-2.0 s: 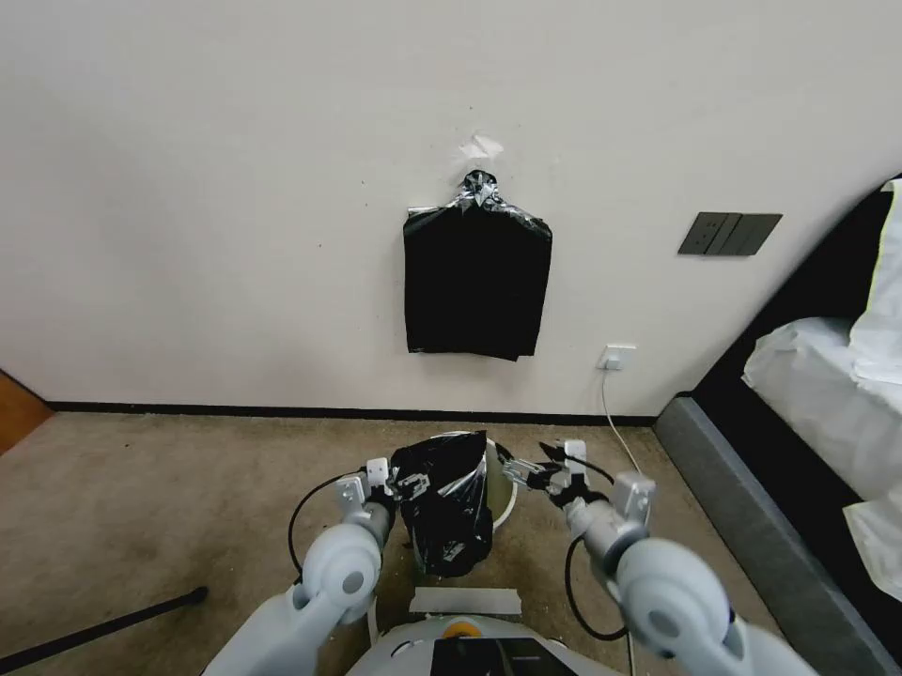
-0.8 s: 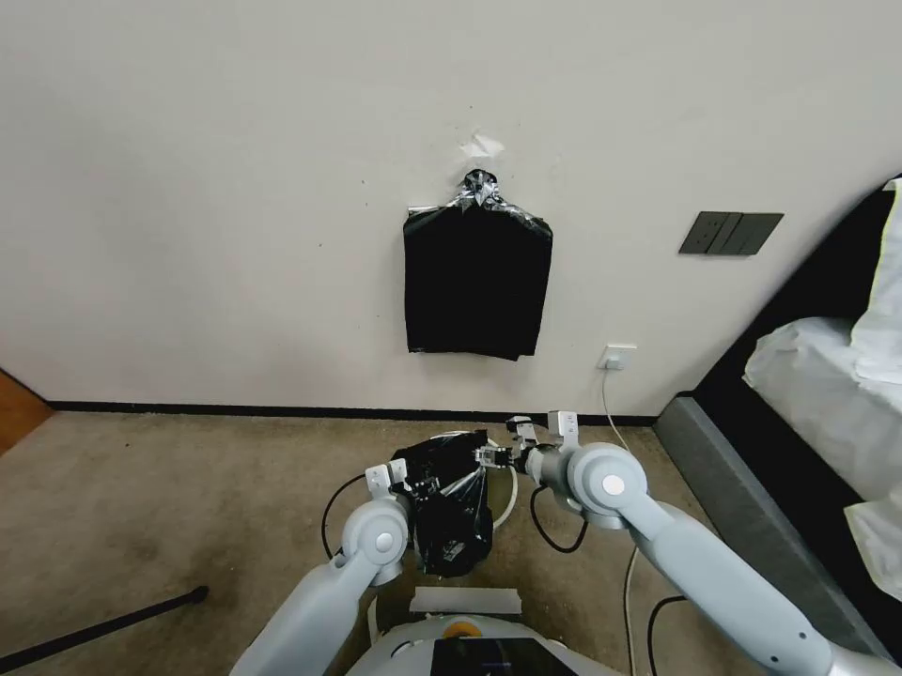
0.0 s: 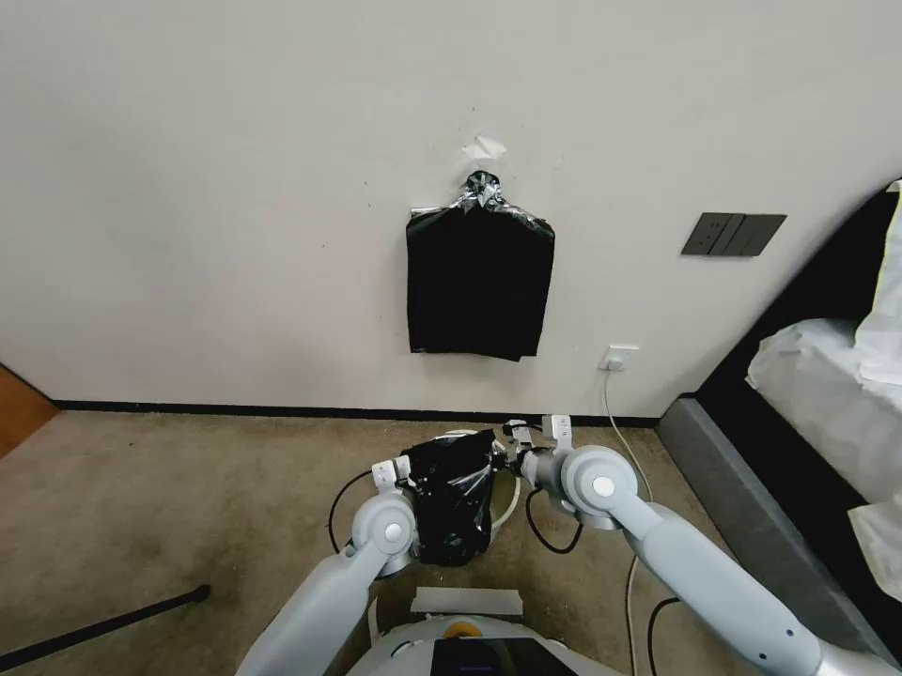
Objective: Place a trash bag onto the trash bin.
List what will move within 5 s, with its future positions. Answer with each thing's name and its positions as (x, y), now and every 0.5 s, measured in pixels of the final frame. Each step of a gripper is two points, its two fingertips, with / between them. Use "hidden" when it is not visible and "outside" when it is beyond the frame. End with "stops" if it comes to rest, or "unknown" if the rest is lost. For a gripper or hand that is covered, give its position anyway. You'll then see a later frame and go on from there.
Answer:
black trash bag: (448, 494) (450, 487) (445, 455) (457, 430) (456, 417) (446, 415) (443, 420) (445, 422) (445, 432) (446, 434) (438, 429)
white trash bin: (462, 494) (459, 493) (462, 472) (467, 465) (462, 457) (450, 452) (439, 456) (435, 461) (435, 469) (435, 471) (430, 459)
robot's left gripper: (422, 484)/(423, 484) (416, 478)/(417, 478) (416, 454)/(416, 454) (419, 436)/(419, 436) (409, 414)/(409, 414) (400, 430)/(400, 430) (387, 428)/(388, 428) stops
robot's right gripper: (481, 453)/(481, 453) (484, 440)/(484, 440) (490, 394)/(489, 395) (511, 388)/(511, 388) (520, 424)/(520, 424) (526, 406)/(516, 409) (545, 399)/(514, 414) (544, 382)/(506, 403) (510, 410)/(483, 433) (497, 419)/(489, 427) (490, 418)/(490, 418)

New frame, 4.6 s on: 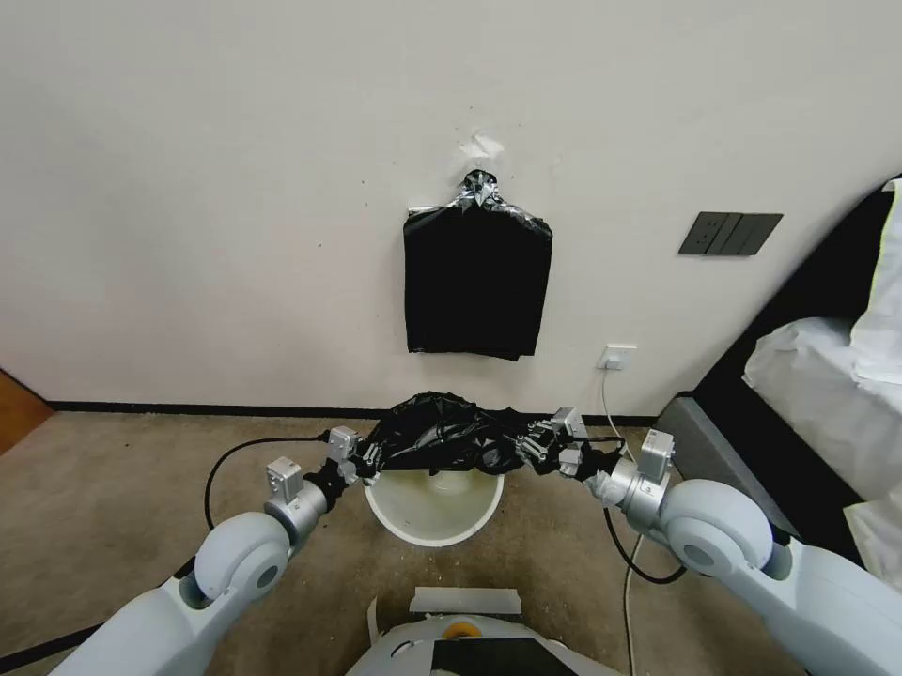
black trash bag: (447, 434) (436, 428) (427, 426) (436, 444) (446, 453) (440, 448) (427, 442) (431, 447) (442, 455) (448, 457) (450, 460)
white trash bin: (435, 472) (428, 455) (422, 441) (432, 445) (445, 452) (440, 449) (427, 442) (431, 448) (442, 456) (448, 459) (450, 460)
robot's left gripper: (392, 430)/(392, 430) (384, 424)/(384, 424) (374, 416)/(374, 416) (386, 421)/(387, 421) (402, 442)/(403, 442) (394, 446)/(395, 445) (375, 436)/(375, 436) (377, 437)/(377, 437) (393, 442)/(394, 442) stops
robot's right gripper: (495, 421)/(490, 426) (485, 424)/(485, 424) (472, 475)/(472, 476) (463, 518)/(463, 519) (476, 520)/(476, 520) (488, 503)/(486, 508) (510, 491)/(493, 519) (507, 466)/(492, 476) (478, 462)/(478, 462) (424, 465)/(424, 465) (433, 466)/(432, 466)

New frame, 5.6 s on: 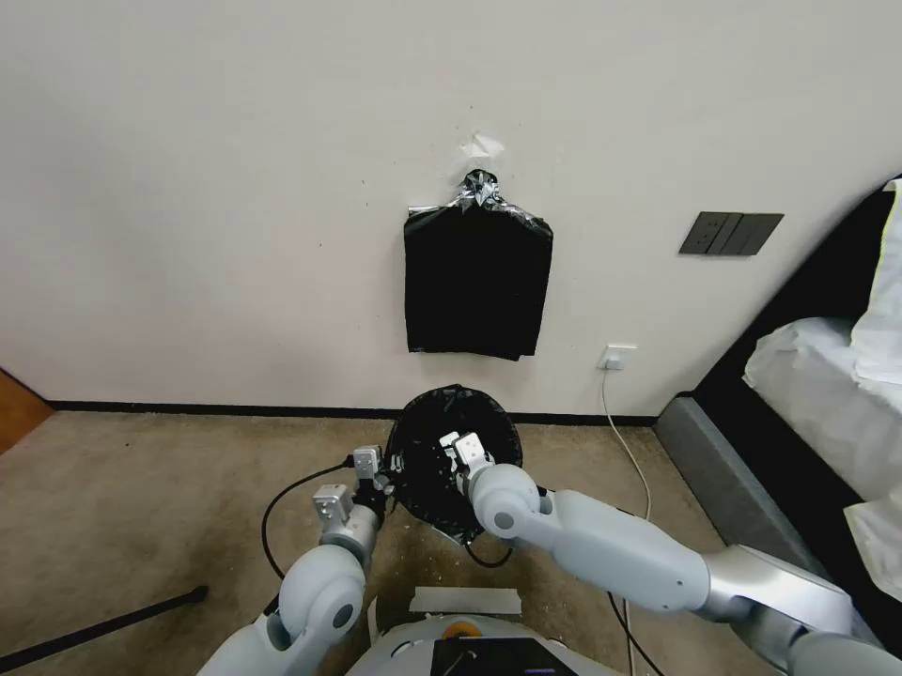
black trash bag: (455, 462) (457, 463) (458, 462) (460, 466) (460, 470) (456, 477) (452, 483) (451, 489) (454, 492) stops
white trash bin: (455, 462) (457, 463) (458, 463) (460, 467) (460, 472) (457, 478) (453, 485) (452, 490) (455, 495) stops
robot's left gripper: (402, 442)/(403, 442) (404, 445)/(405, 445) (404, 445)/(405, 445) (407, 446)/(407, 446) (408, 448)/(409, 448) (408, 451)/(409, 451) (404, 472)/(405, 472) (405, 482)/(406, 482) (407, 490)/(414, 488) (370, 460)/(400, 458) (305, 466)/(357, 465)
robot's right gripper: (443, 458)/(443, 458) (449, 456)/(449, 456) (453, 455)/(453, 455) (459, 456)/(458, 456) (461, 457)/(461, 457) (459, 456)/(458, 456) (473, 459)/(450, 473) (496, 463)/(457, 484) (502, 460)/(462, 480) (530, 440)/(489, 451) (590, 459)/(543, 460)

